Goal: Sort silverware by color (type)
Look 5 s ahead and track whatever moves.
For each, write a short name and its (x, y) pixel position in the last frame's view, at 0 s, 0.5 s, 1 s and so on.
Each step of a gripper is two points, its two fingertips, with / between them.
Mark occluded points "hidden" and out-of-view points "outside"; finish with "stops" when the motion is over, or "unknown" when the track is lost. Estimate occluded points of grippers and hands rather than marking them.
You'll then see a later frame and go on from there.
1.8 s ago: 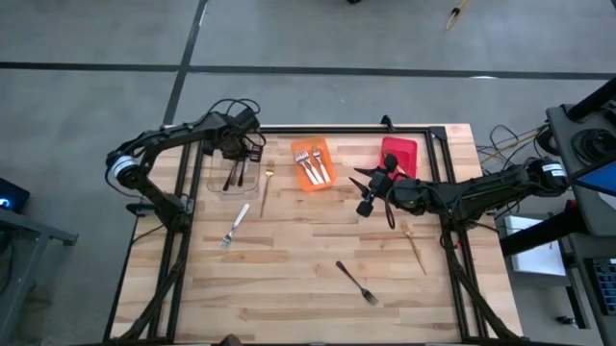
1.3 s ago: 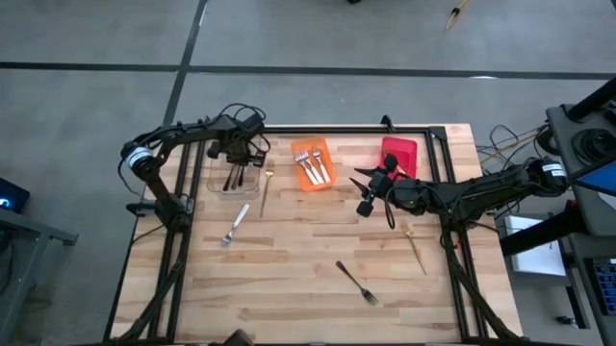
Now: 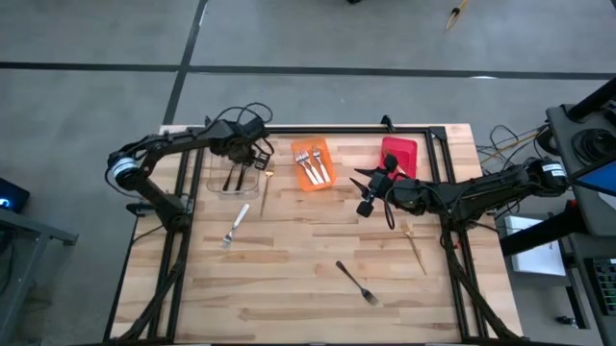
robot's left gripper: (246, 159)/(247, 159) (276, 172)/(277, 173) (313, 196)/(314, 198) (309, 196)/(309, 198) (299, 196)/(299, 197) (299, 194)/(299, 196) stops
robot's right gripper: (350, 177)/(354, 170) (348, 181)/(352, 174) (345, 216)/(347, 210) (353, 224)/(356, 218) (382, 228)/(386, 222) (402, 233)/(406, 227) (416, 225)/(419, 219) (418, 231)/(424, 223) (416, 233)/(424, 225) (408, 242)/(417, 234) (406, 244)/(413, 238)

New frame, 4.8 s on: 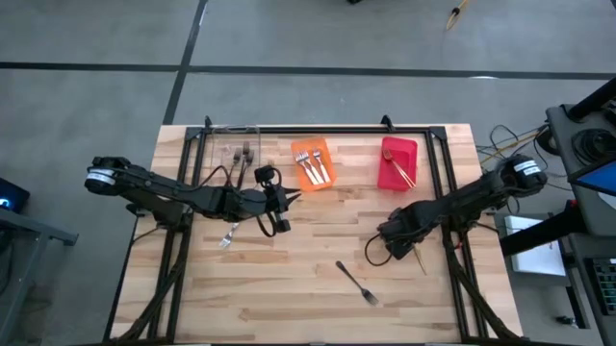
gold fork: (414, 246) (413, 248) (404, 246) (389, 234) (389, 206) (397, 180) (405, 170) (406, 169) (404, 169) stops
robot's right gripper: (406, 246)/(415, 238) (404, 244)/(406, 242) (400, 241)/(400, 241) (377, 229)/(377, 229) (375, 204)/(375, 204) (392, 183)/(392, 183) (403, 165)/(403, 165) (404, 166)/(404, 166) (402, 168)/(403, 167) (400, 166)/(400, 166) (397, 165)/(397, 164)

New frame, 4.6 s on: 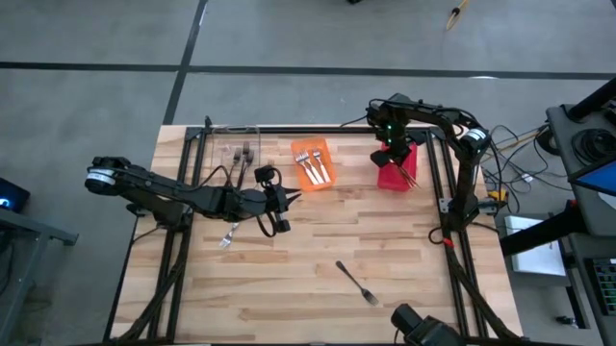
robot's left gripper: (300, 190)/(301, 192) (300, 190)/(301, 192) (300, 190)/(301, 192) (300, 190)/(301, 192) (300, 190)/(301, 192) (301, 189)/(301, 191) (298, 196)/(299, 197) (283, 215)/(284, 216) (249, 220)/(250, 221) (239, 219)/(241, 220) (234, 218)/(241, 222)
robot's right gripper: (399, 166)/(399, 166) (396, 164)/(396, 164) (395, 164)/(396, 163) (395, 163)/(398, 161) (397, 161)/(402, 157) (375, 149)/(379, 145) (370, 172)/(371, 168) (368, 183)/(369, 179) (366, 183)/(367, 179) stops

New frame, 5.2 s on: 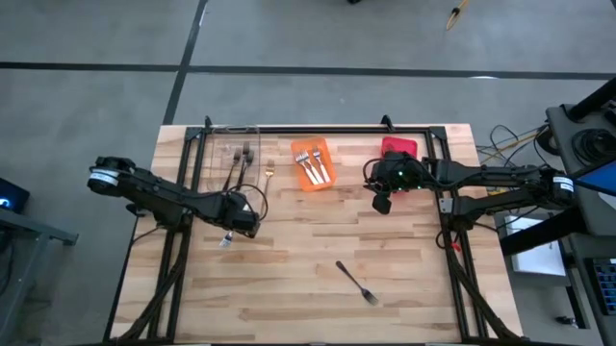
silver fork: (235, 226) (235, 226) (236, 229) (243, 234) (261, 236) (291, 228) (314, 228) (337, 229) (351, 230) stops
robot's left gripper: (235, 219)/(243, 223) (236, 222)/(244, 226) (237, 227)/(241, 229) (242, 235)/(242, 236) (268, 232)/(269, 233) (294, 224)/(294, 225) (300, 222)/(301, 223) (304, 233)/(304, 233) (308, 228)/(308, 228) (308, 216)/(308, 216) (312, 212)/(312, 212)
robot's right gripper: (363, 186)/(364, 182) (363, 186)/(364, 182) (363, 186)/(364, 182) (363, 186)/(364, 182) (355, 197)/(355, 194) (334, 217)/(332, 207) (316, 218)/(314, 207) (320, 223)/(319, 215) (348, 230)/(347, 221) (349, 231)/(348, 223) (352, 231)/(351, 229)

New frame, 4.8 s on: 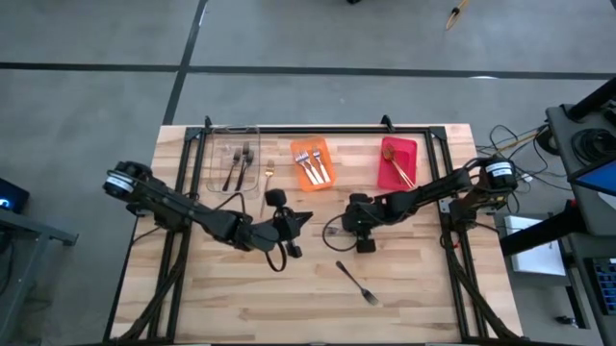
silver fork: (348, 232) (347, 229) (339, 210) (305, 166) (310, 162) (312, 164) stops
robot's left gripper: (312, 212)/(312, 212) (310, 209)/(310, 209) (282, 193)/(282, 193) (271, 189)/(271, 189) stops
robot's right gripper: (353, 231)/(352, 229) (347, 228)/(347, 226) (327, 209)/(328, 207) (302, 164)/(303, 163) (309, 156)/(311, 155) (309, 159)/(310, 158) (313, 159)/(314, 159) stops

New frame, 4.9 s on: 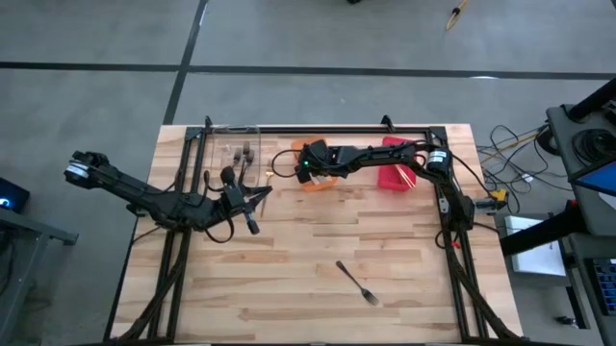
robot's left gripper: (272, 187)/(272, 187) (272, 187)/(272, 187) (272, 187)/(272, 187) (272, 187)/(272, 187) (272, 188)/(272, 188) (272, 188)/(272, 188) (272, 187)/(272, 187) (272, 187)/(272, 187) (300, 218)/(300, 218) (334, 236)/(334, 236) (341, 245)/(341, 245)
robot's right gripper: (314, 164)/(317, 162) (312, 163)/(317, 161) (312, 162)/(316, 160) (312, 161)/(315, 159) (311, 188)/(313, 184) (319, 232)/(319, 228) (331, 244)/(331, 240) (347, 242)/(346, 238) (360, 235)/(359, 230) (373, 221)/(373, 216) (379, 223)/(378, 218)

